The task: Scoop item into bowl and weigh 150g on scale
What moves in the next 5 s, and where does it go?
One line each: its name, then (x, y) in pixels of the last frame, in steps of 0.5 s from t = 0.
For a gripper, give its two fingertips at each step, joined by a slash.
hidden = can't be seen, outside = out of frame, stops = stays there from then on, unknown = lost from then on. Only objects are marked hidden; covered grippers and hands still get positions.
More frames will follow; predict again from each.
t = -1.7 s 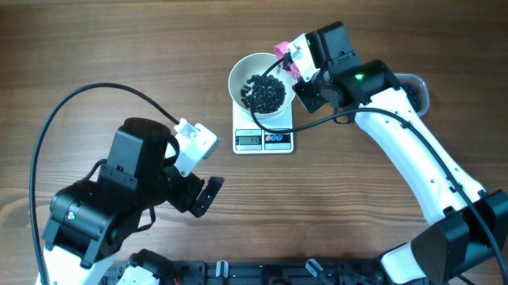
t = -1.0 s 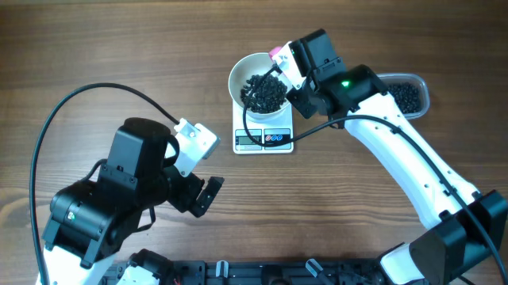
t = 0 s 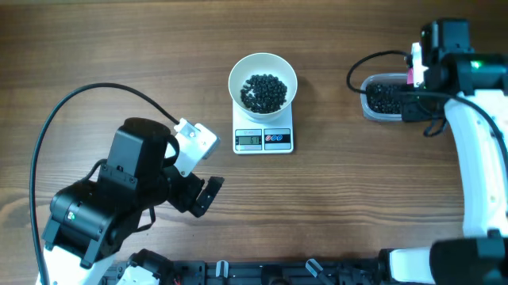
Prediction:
pink measuring scoop: (415, 76) hidden hidden hidden hidden (392, 100) (401, 101) (402, 100) (400, 96) (389, 80) (354, 64)
robot's right gripper: (422, 110)/(422, 110) (422, 110)/(422, 110) (411, 110)/(412, 110) (381, 114)/(381, 114) (380, 116)/(381, 116) (388, 116)/(389, 116) (406, 121)/(407, 121) (418, 121)/(418, 122) (412, 117)/(412, 117) (407, 103)/(407, 103) (368, 92)/(368, 92)

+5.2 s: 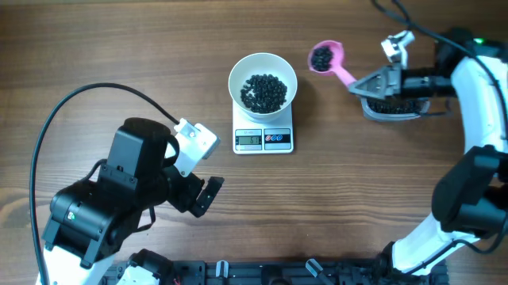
pink measuring scoop: (329, 61) (285, 67) (275, 71) (280, 60) (285, 54) (308, 51) (360, 40) (393, 53) (406, 71) hidden hidden
robot's right gripper: (348, 88)/(348, 89) (306, 91)/(306, 91) (297, 94)/(297, 93) (302, 91)/(303, 90) (304, 88)/(305, 87) (305, 87)/(305, 86) (354, 67)/(354, 67) (406, 91)/(407, 91) (396, 115)/(396, 115) (407, 104)/(407, 103) (413, 106)/(414, 105)

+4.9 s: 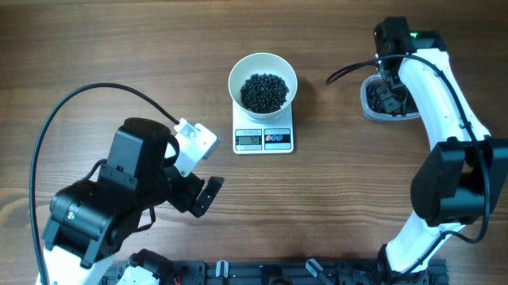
pink measuring scoop: hidden hidden hidden hidden (395, 97) (394, 99) (392, 99) (400, 99) (408, 99) (405, 87) (375, 67)
robot's right gripper: (413, 106)/(414, 106) (399, 110)/(400, 109) (391, 112)/(391, 112) (394, 115)/(394, 115) (398, 115)/(399, 115) (401, 117)/(401, 117) (395, 117)/(395, 117) (403, 118)/(403, 118) (420, 119)/(421, 119) (416, 111)/(416, 111) (391, 92)/(391, 92)

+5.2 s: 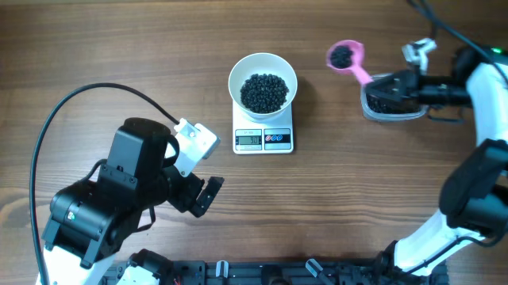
pink measuring scoop: (348, 61) (289, 71) (271, 68) (277, 69) (278, 61) (279, 56) (278, 50) (349, 27) (421, 79) hidden hidden
robot's right gripper: (363, 88)/(363, 88) (309, 95)/(309, 95) (292, 92)/(292, 92) (291, 97)/(291, 96) (302, 85)/(302, 84) (305, 83)/(305, 83) (294, 86)/(295, 85) (367, 65)/(368, 65) (420, 113)/(421, 113) (410, 113)/(410, 112) (395, 117)/(395, 116)

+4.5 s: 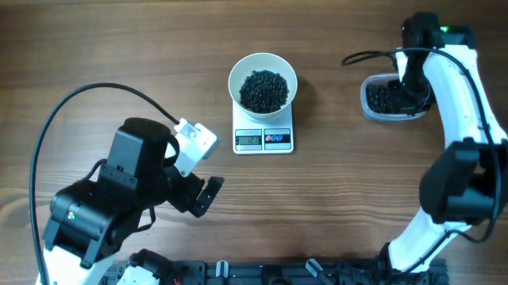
pink measuring scoop: hidden hidden (392, 98) (391, 98) (390, 98) (404, 99) (393, 80) (323, 69) (282, 71) (273, 60) (271, 59)
robot's right gripper: (410, 113)/(410, 112) (395, 117)/(395, 116) (393, 117)/(394, 118) (398, 122)/(399, 122) (395, 122)/(395, 122) (410, 123)/(410, 123) (400, 108)/(400, 108) (336, 98)/(336, 99) (295, 106)/(295, 106) (293, 88)/(294, 88) (296, 90)/(297, 89)

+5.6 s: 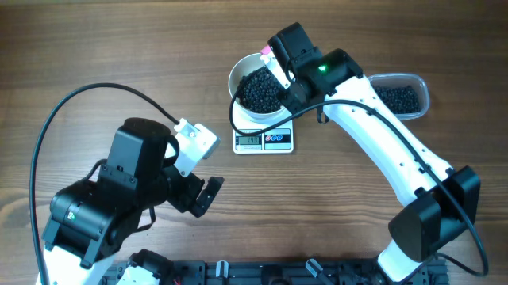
pink measuring scoop: (273, 63) (299, 55) (325, 47) (376, 58) (395, 76) (382, 89) (387, 91) (397, 91) (399, 92) (389, 91) (378, 92)
robot's right gripper: (299, 91)/(300, 90) (290, 95)/(290, 94) (308, 68)/(309, 68) (395, 97)/(395, 98) (395, 118)/(396, 118) (389, 119)/(390, 118) (381, 119)/(382, 119) (399, 116)/(400, 116) (405, 118)/(406, 118) (394, 117)/(394, 117) (382, 123)/(383, 123)

